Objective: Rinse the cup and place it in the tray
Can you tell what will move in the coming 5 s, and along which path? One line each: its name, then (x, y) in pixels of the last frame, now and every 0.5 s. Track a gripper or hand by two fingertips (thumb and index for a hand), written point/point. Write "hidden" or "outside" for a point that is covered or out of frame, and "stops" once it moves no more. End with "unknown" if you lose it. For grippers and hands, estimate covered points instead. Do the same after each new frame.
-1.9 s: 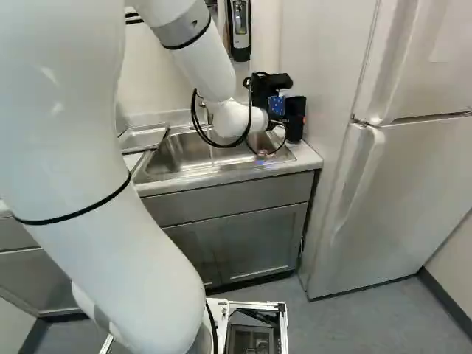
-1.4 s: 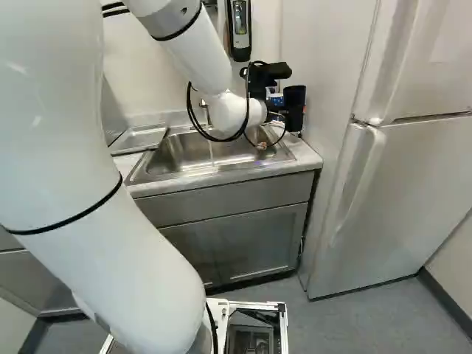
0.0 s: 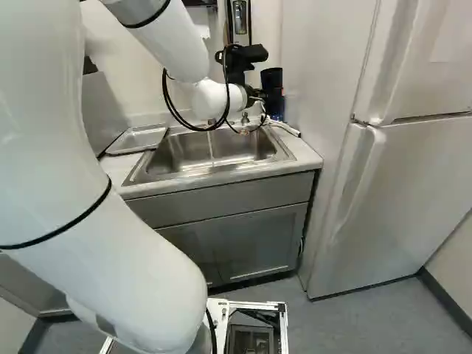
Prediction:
dark blue cup: (272, 91) (265, 94) (260, 98) (254, 106) (249, 113) (242, 122) (234, 128) (225, 133) (214, 133) (209, 134) (207, 135)
black robot gripper: (270, 88)/(283, 93) (262, 91)/(276, 94) (256, 95)/(271, 99) (249, 102)/(264, 106) (243, 109)/(258, 113) (236, 116)/(252, 119) (227, 122)/(244, 125) (218, 126)/(235, 128) (206, 127)/(224, 128) (201, 128)/(218, 128) (199, 129)/(217, 129)

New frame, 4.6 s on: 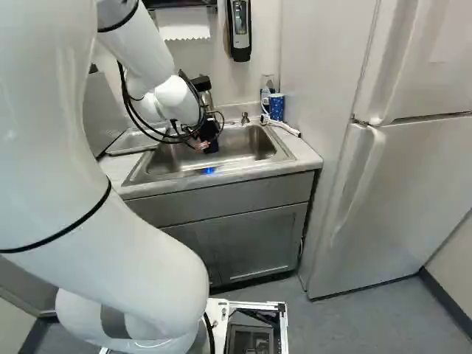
human hand on the left: outside outside outside outside outside outside outside (471, 299)/(456, 329) (471, 290)/(459, 318) (471, 285)/(459, 312) (471, 282)/(461, 308)

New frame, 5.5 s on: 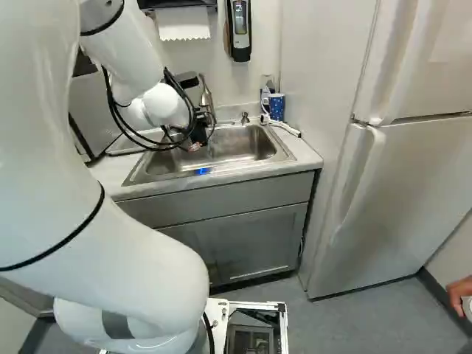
dark blue cup: (196, 128) (185, 125) (174, 122) (172, 114) (170, 105) (169, 105) (169, 105) (168, 105) stops
black robot gripper: (188, 123)/(206, 122) (177, 121)/(195, 119) (167, 118)/(184, 116) (164, 110)/(182, 108) (162, 101)/(180, 99) (162, 100)/(180, 100) (162, 98)/(179, 102) (163, 97)/(179, 103) (164, 94)/(178, 105) (166, 93)/(176, 107) (168, 92)/(174, 108)

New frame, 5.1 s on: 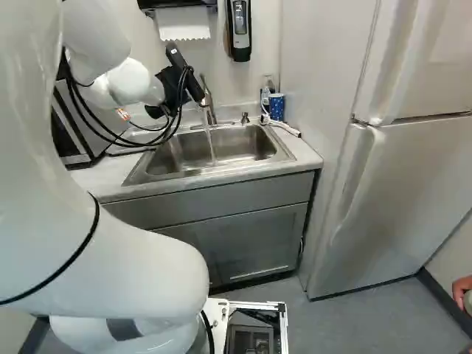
human hand on the left: (471, 284)/(462, 310) (471, 282)/(461, 308) (471, 284)/(458, 306) (470, 286)/(455, 304) (471, 274)/(454, 302) (470, 281)/(452, 302) (469, 284)/(451, 303) (469, 284)/(451, 304) (468, 285)/(452, 305) (467, 288)/(453, 306) (467, 290)/(454, 307)

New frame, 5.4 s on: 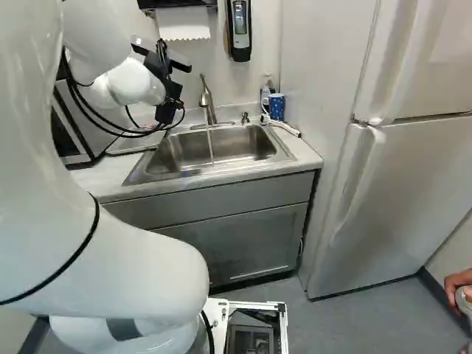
dark blue cup: (167, 104) (168, 105) (169, 105) (167, 104) (156, 101) (143, 101) (136, 105) (136, 113) (138, 121) (139, 126) (139, 127)
black robot gripper: (163, 96)/(178, 104) (162, 99)/(179, 101) (162, 101)/(179, 99) (160, 101)/(177, 98) (148, 98)/(166, 95) (136, 98)/(154, 95) (129, 102)/(147, 99) (128, 109)/(146, 107) (131, 117)/(148, 114) (131, 123)/(152, 119) (127, 124)/(158, 119)
human hand on the left: (466, 292)/(455, 308) (470, 292)/(459, 310) (471, 283)/(460, 310) (471, 279)/(453, 303) (471, 286)/(455, 310) (471, 289)/(457, 315) (471, 291)/(458, 317) (471, 292)/(459, 318) (471, 293)/(462, 318) (471, 290)/(461, 315) (471, 286)/(458, 312)

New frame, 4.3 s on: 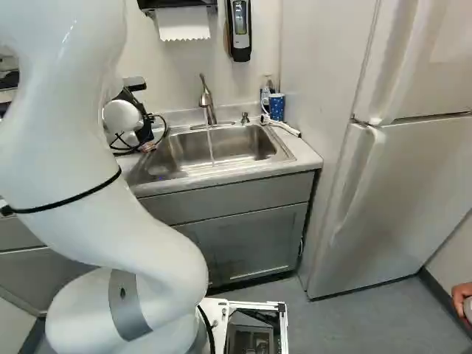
black robot gripper: (132, 122)/(150, 119) (128, 124)/(156, 119) (125, 125)/(162, 119) (124, 120)/(161, 115) (123, 114)/(160, 108) (121, 105)/(158, 100) (120, 96)/(156, 91) (127, 89)/(165, 85) (137, 83)/(175, 79) (147, 74)/(186, 72) (153, 67)/(192, 64)
human hand on the left: (471, 291)/(462, 317) (471, 287)/(459, 313) (471, 285)/(457, 311) (471, 284)/(457, 310) (471, 281)/(458, 306) (471, 240)/(464, 266) (470, 219)/(465, 244) (470, 215)/(463, 239) (470, 213)/(460, 237) (471, 209)/(458, 234) (470, 208)/(455, 232)
human hand on the right: outside outside outside outside (471, 352)/(465, 347) outside (471, 285)/(469, 288) (470, 281)/(467, 285) (469, 277)/(464, 281) (465, 272)/(459, 277) (462, 269)/(455, 275)

